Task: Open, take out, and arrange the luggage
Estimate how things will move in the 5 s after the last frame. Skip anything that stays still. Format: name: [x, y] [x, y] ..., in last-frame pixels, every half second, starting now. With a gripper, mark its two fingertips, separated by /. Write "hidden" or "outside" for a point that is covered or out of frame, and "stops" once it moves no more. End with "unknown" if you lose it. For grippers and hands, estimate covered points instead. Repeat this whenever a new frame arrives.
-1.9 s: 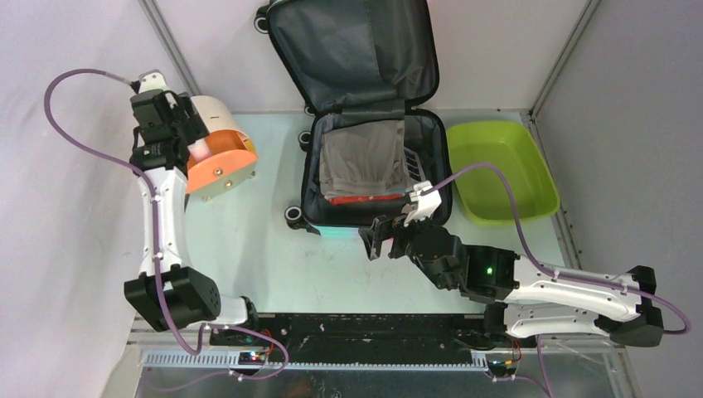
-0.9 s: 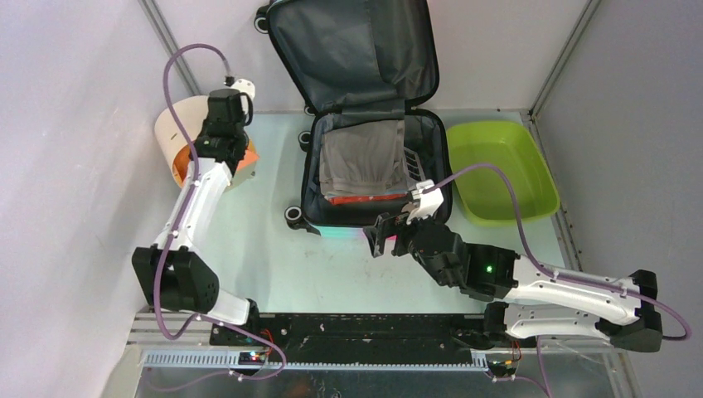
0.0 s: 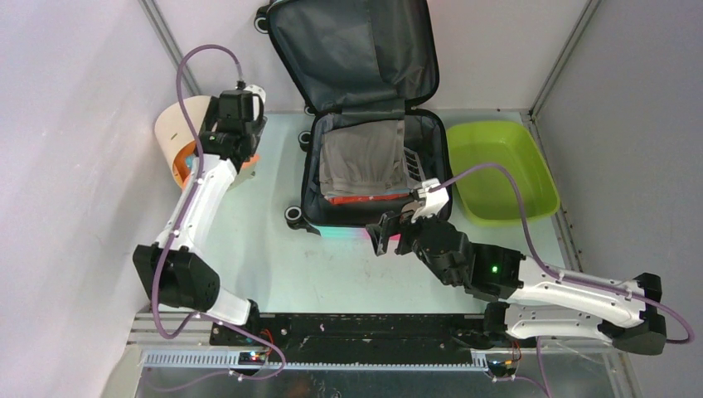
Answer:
orange drawer: [216, 163] [216, 163] [216, 162] [214, 161] [213, 158] [210, 151] stops
robot's left gripper: [209, 131]/[239, 141] [233, 136]/[259, 143] [255, 143]/[277, 148] [233, 174]/[256, 177] [219, 162]/[242, 163] [211, 148]/[234, 150] [209, 145]/[232, 147] [210, 148]/[234, 152] [220, 165]/[234, 168] [218, 167]/[229, 168] [213, 165]/[223, 166]
robot's right gripper: [368, 225]/[402, 214] [369, 227]/[402, 216] [371, 227]/[404, 216] [369, 228]/[403, 217] [370, 227]/[403, 216] [371, 224]/[404, 214] [371, 229]/[404, 218] [372, 228]/[405, 217] [379, 228]/[412, 217] [381, 225]/[414, 215] [384, 222]/[417, 213]

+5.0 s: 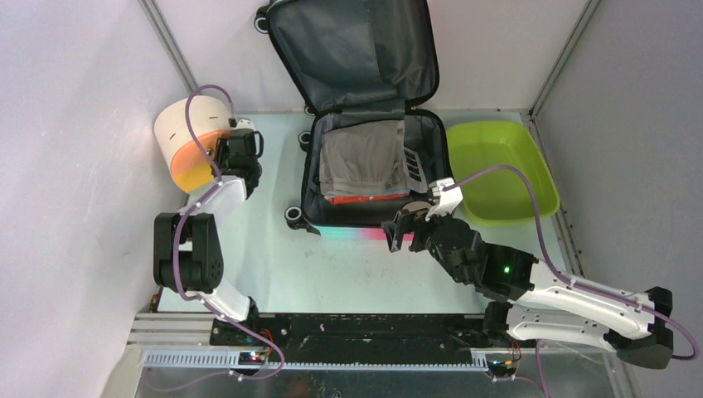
flat eyeshadow palette: [414, 169] [414, 169] [414, 169] [414, 169] [414, 169] hidden hidden hidden hidden [359, 194] [347, 216]
robot's left gripper: [212, 165]/[222, 166] [217, 169]/[220, 169] [224, 177]/[227, 177] [228, 189]/[236, 189] [224, 172]/[260, 172] [275, 200]/[303, 201] [271, 210]/[299, 213] [266, 209]/[295, 212] [263, 209]/[291, 211] [270, 212]/[298, 212] [302, 209]/[324, 221]
robot's right gripper: [384, 222]/[417, 213] [384, 221]/[417, 212] [388, 219]/[420, 211] [392, 218]/[423, 213] [407, 211]/[441, 209] [412, 191]/[432, 182] [402, 194]/[416, 180] [409, 188]/[419, 176] [420, 173]/[420, 173] [414, 174]/[414, 174] [370, 221]/[370, 221]

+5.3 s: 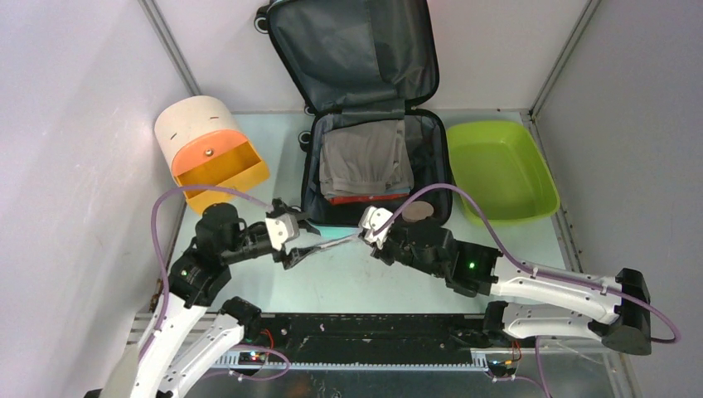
robot's left gripper: [312, 216]/[321, 246] [323, 243]/[323, 259] [321, 240]/[321, 240] [271, 194]/[271, 194] [236, 167]/[236, 167] [224, 160]/[233, 171] [213, 148]/[233, 160] [250, 182]/[250, 182] [234, 182]/[234, 182] [225, 169]/[225, 169] [219, 162]/[219, 162]
robot's right gripper: [359, 235]/[359, 235] [353, 244]/[353, 244] [354, 244]/[356, 239] [368, 243]/[392, 212] [389, 241]/[416, 211] [393, 237]/[421, 208] [394, 235]/[422, 206] [395, 234]/[424, 207] [394, 231]/[423, 205] [390, 228]/[418, 203] [391, 226]/[420, 201]

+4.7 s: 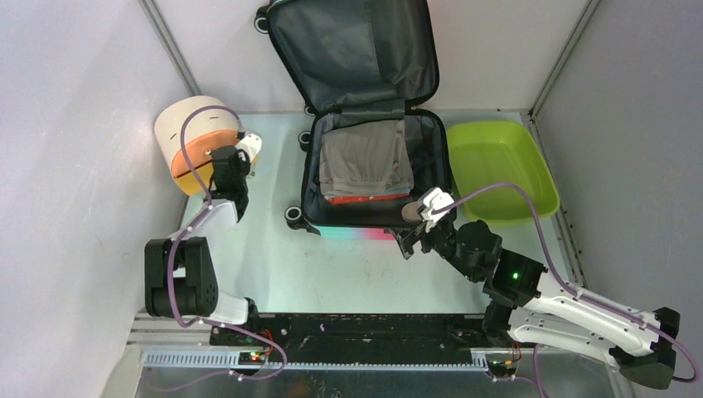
cream drawer organizer: [204, 145] [204, 145] [204, 145] [204, 145] [204, 145] [204, 145] [204, 145] [206, 147] [217, 156] stops
orange drawer: [209, 148] [209, 148] [209, 148] [209, 148] [209, 148] [209, 148] [209, 148] [211, 150] [222, 163] stops
yellow drawer: [214, 168] [213, 166] [213, 166] [213, 166] [213, 166] [213, 166] [213, 166] [215, 168] [228, 181] stops
grey-green drawer: [220, 181] [220, 181] [220, 181] [220, 181] [220, 181] [220, 181] [220, 181] [222, 183] [233, 195] [236, 200] [239, 203]
robot's left gripper: [223, 165]/[223, 165] [219, 161]/[221, 162] [224, 177]/[236, 182] [221, 183]/[230, 188] [223, 183]/[232, 188] [227, 180]/[232, 183] [224, 180]/[231, 184] [229, 182]/[231, 183] [242, 196]/[244, 197] [246, 204]/[247, 205] [252, 213]/[254, 214]
robot's right gripper: [390, 227]/[419, 202] [391, 226]/[420, 201] [393, 225]/[423, 201] [398, 224]/[428, 201] [400, 222]/[430, 199] [401, 220]/[431, 198] [400, 220]/[430, 198] [401, 219]/[431, 197] [411, 216]/[443, 197] [417, 216]/[448, 201] [418, 217]/[449, 202]

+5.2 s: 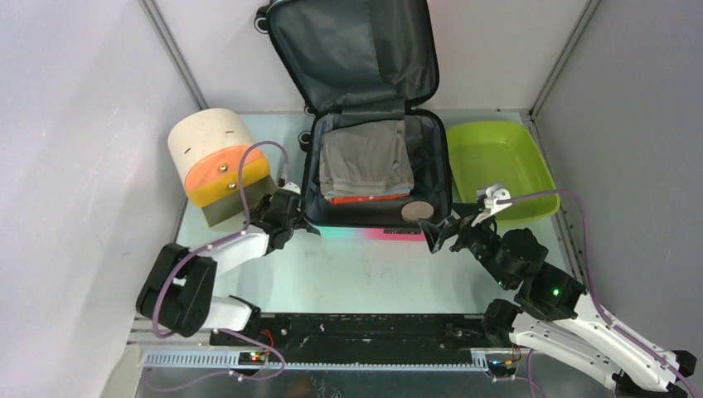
round beige compact: [416, 211] [416, 211] [416, 211] [416, 211] [413, 211] [410, 206] [410, 207] [414, 205] [416, 196] [386, 212] [350, 243]
robot's left gripper: [250, 217]/[255, 219] [246, 186]/[278, 197] [246, 188]/[282, 190] [248, 209]/[282, 212] [243, 207]/[277, 208] [246, 208]/[278, 210] [246, 209]/[278, 212] [246, 211]/[278, 214] [252, 200]/[285, 205] [308, 204]/[326, 231] [336, 234]/[336, 268]
robot's right gripper: [418, 218]/[450, 204] [416, 213]/[448, 205] [410, 204]/[438, 198] [390, 211]/[416, 204] [385, 216]/[405, 210] [395, 199]/[395, 199] [396, 198]/[398, 197] [403, 197]/[403, 197] [416, 178]/[416, 178] [374, 199]/[374, 199] [342, 248]/[342, 248]

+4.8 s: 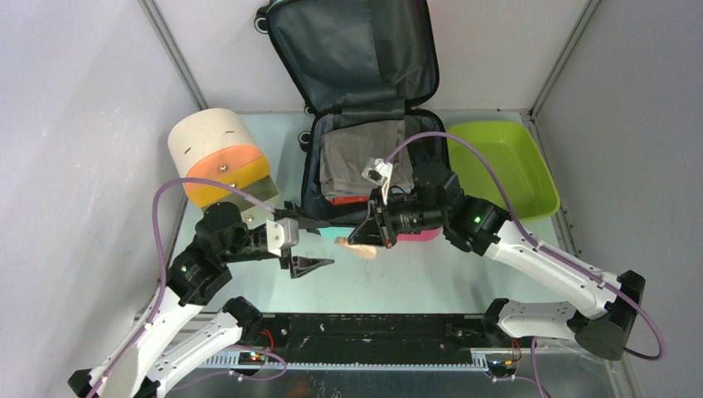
round beige compact: [356, 247] [338, 233] [321, 219] hidden hidden hidden hidden hidden hidden hidden hidden
robot's left gripper: [332, 226]/[335, 259] [337, 255]/[337, 264] [315, 228]/[315, 229] [241, 203]/[244, 205] [237, 203]/[242, 207] [226, 188]/[243, 201] [235, 199]/[246, 206] [245, 206]/[249, 209] [244, 206]/[252, 211] [248, 197]/[258, 204] [248, 195]/[255, 200]
robot's right gripper: [349, 238]/[349, 238] [337, 246]/[337, 246] [354, 242]/[371, 217] [390, 233]/[409, 207] [409, 234]/[430, 209] [412, 234]/[433, 209] [408, 236]/[429, 213] stops

